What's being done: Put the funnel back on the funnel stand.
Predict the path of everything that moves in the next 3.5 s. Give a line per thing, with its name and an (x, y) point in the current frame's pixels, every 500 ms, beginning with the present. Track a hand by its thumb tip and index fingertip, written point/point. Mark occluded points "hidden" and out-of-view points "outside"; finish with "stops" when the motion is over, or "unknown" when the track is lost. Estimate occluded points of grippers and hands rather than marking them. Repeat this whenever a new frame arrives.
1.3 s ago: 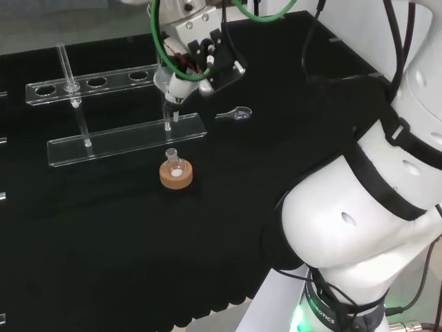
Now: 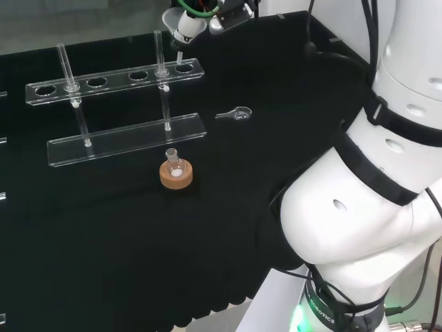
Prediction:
translucent plastic funnel: (181, 31) (187, 32) (192, 33) (191, 39) (189, 47) (184, 55) (184, 66) (184, 66)
five-fingered robot hand: (175, 46)/(181, 33) (182, 45)/(187, 32) (188, 45)/(192, 33) (188, 51)/(191, 37) (186, 58)/(187, 43) (179, 64)/(179, 45) (176, 64)/(169, 32) (173, 61)/(168, 23)

